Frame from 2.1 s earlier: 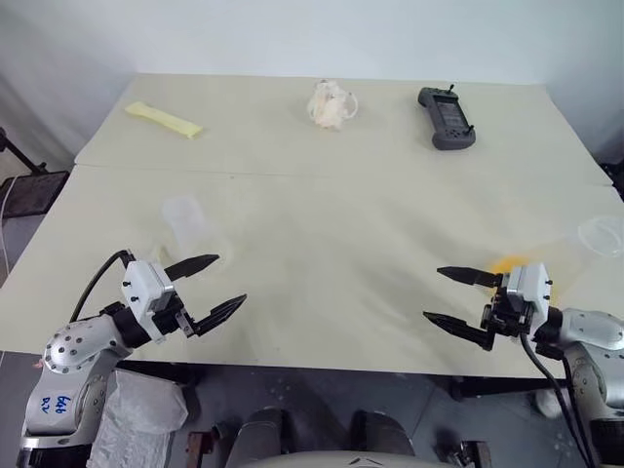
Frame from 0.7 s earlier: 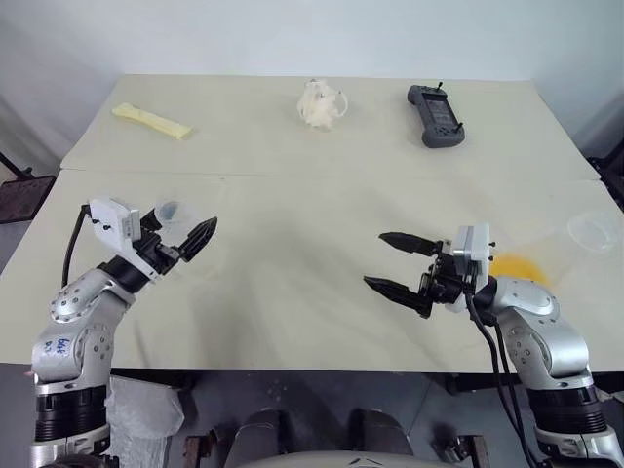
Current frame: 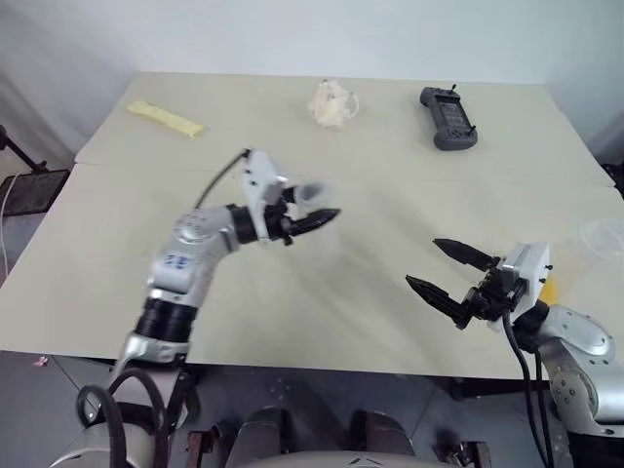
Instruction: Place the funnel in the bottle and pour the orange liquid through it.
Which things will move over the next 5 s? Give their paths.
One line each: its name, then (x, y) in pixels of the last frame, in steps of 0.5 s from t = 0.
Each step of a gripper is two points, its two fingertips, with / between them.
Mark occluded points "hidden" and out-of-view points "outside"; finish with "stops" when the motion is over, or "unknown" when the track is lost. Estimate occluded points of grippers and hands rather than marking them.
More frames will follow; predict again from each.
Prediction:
small translucent conical flask: (314, 222) (336, 235) (338, 235) (338, 235) (338, 235) (340, 235) (343, 235) (337, 235) stops
clear plastic funnel: (153, 266) (153, 266) (153, 266) (153, 266) (154, 266) (162, 255) (193, 212) (267, 192) (317, 184) (321, 188) (225, 230)
left gripper: (323, 187)/(341, 211) (328, 190)/(346, 222) (247, 211)/(276, 243) (122, 273)/(168, 287) (136, 286)/(178, 287) (160, 250)/(183, 248) (189, 210)/(193, 213) (254, 190)/(257, 194) (305, 180)/(306, 193) (329, 163)/(327, 216) (303, 159)/(315, 214)
right gripper: (433, 240)/(405, 276) (443, 230)/(411, 265) (419, 222)/(395, 264) (372, 227)/(363, 278) (362, 240)/(357, 294) (374, 242)/(363, 293) (401, 239)/(382, 282) (420, 236)/(392, 269) (432, 235)/(398, 263) (432, 240)/(397, 268) (437, 239)/(402, 269)

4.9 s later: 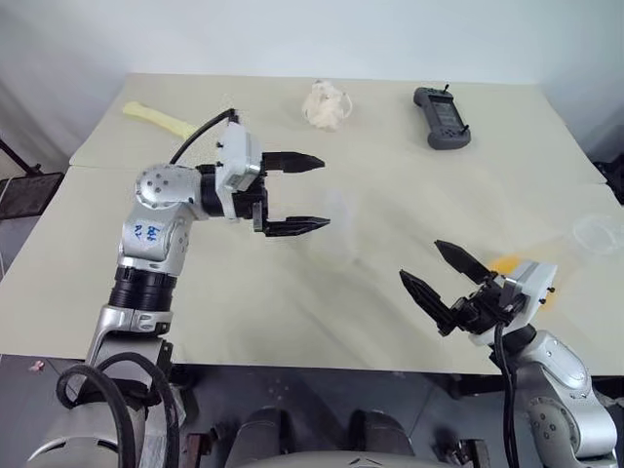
clear plastic funnel: hidden (217, 233) (208, 238) (198, 242) (197, 242) (196, 243) (213, 224) (270, 191) (308, 177) (319, 187) (332, 196)
left gripper: (326, 164)/(331, 221) (270, 175)/(290, 217) (229, 196)/(259, 221) (188, 216)/(227, 225) (195, 221)/(222, 228) (192, 233)/(204, 238) (211, 219)/(213, 222) (277, 191)/(278, 194) (321, 177)/(322, 180) (333, 185)/(334, 188) (346, 189)/(347, 192)
right gripper: (435, 241)/(400, 270) (426, 234)/(394, 268) (413, 229)/(384, 266) (400, 223)/(374, 264) (397, 226)/(372, 267) (396, 229)/(371, 271) (399, 232)/(373, 274) (413, 236)/(382, 275) stops

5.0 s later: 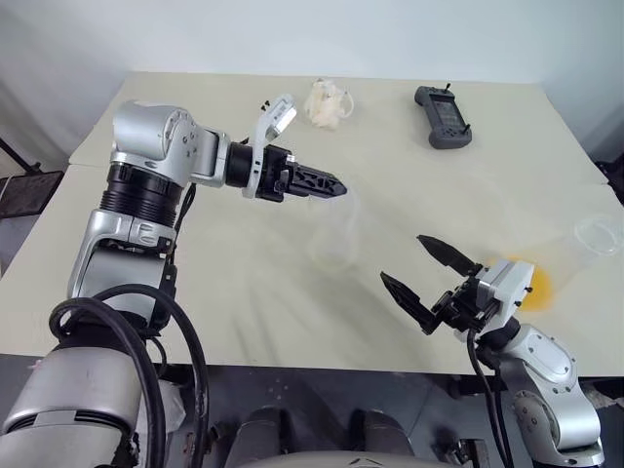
small translucent conical flask: (335, 235) (337, 236) (338, 237) (331, 236) (331, 236) (331, 236) (328, 236) stops
clear plastic funnel: (332, 196) (340, 195) (347, 194) (337, 195) (337, 195) (337, 195) (333, 195) (335, 195) (333, 195) (328, 197) (328, 197)
large clear plastic bottle: (554, 261) (554, 261) (554, 261) (545, 259) (545, 259) (541, 255) (516, 229) (435, 152) (409, 129) (406, 116) (394, 113)
left gripper: (346, 189)/(347, 192) (303, 200)/(310, 223) (259, 212)/(273, 254) (283, 229)/(294, 274) (280, 235)/(296, 283) (278, 233)/(296, 281) (275, 229)/(297, 276) (279, 220)/(300, 264) (281, 218)/(303, 262) (279, 214)/(304, 254) (279, 212)/(305, 253)
right gripper: (416, 236)/(380, 271) (458, 240)/(416, 272) (500, 245)/(451, 272) (622, 302)/(572, 305) (611, 252)/(560, 251) (592, 228)/(544, 227) (545, 185)/(504, 191) (425, 114)/(396, 154) (363, 121)/(369, 161) (353, 118)/(361, 156) (338, 118)/(348, 157)

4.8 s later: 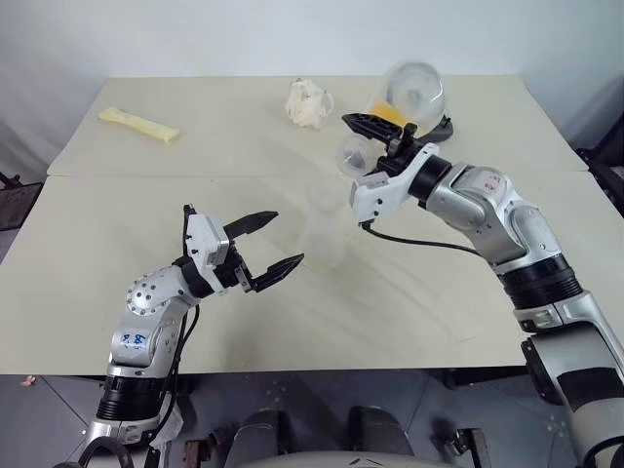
large clear plastic bottle: (397, 114) (390, 112) (386, 107) (384, 102) (383, 100) (383, 101) (383, 99) (384, 97) (386, 95) (389, 91) (389, 88)
left gripper: (279, 213)/(304, 254) (279, 212)/(306, 253) (279, 212)/(306, 253) (278, 212)/(305, 252) (277, 211)/(305, 251) (277, 210)/(305, 250) (279, 208)/(307, 248) (282, 207)/(309, 247) (284, 206)/(310, 246) (285, 205)/(312, 244) (287, 201)/(314, 241)
right gripper: (341, 117)/(351, 156) (333, 120)/(344, 157) (328, 117)/(340, 154) (325, 113)/(337, 152) (324, 115)/(336, 153) (324, 118)/(336, 155) (324, 119)/(336, 156) (326, 117)/(338, 155) (327, 117)/(339, 155) stops

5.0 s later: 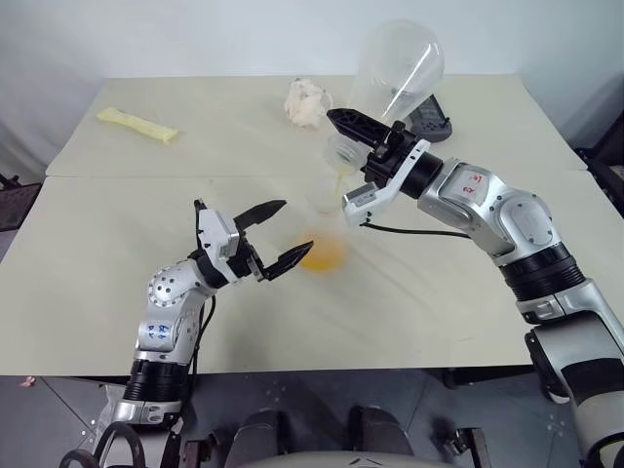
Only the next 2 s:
large clear plastic bottle: (389, 88) (393, 87) (431, 147) (470, 208) (469, 208)
left gripper: (287, 201)/(314, 241) (286, 201)/(314, 241) (283, 205)/(311, 244) (281, 209)/(307, 248) (260, 215)/(284, 255)
right gripper: (327, 112)/(339, 150) (341, 73)/(346, 125) (422, 116)/(402, 147) (503, 159)/(458, 169) (479, 147)/(443, 183)

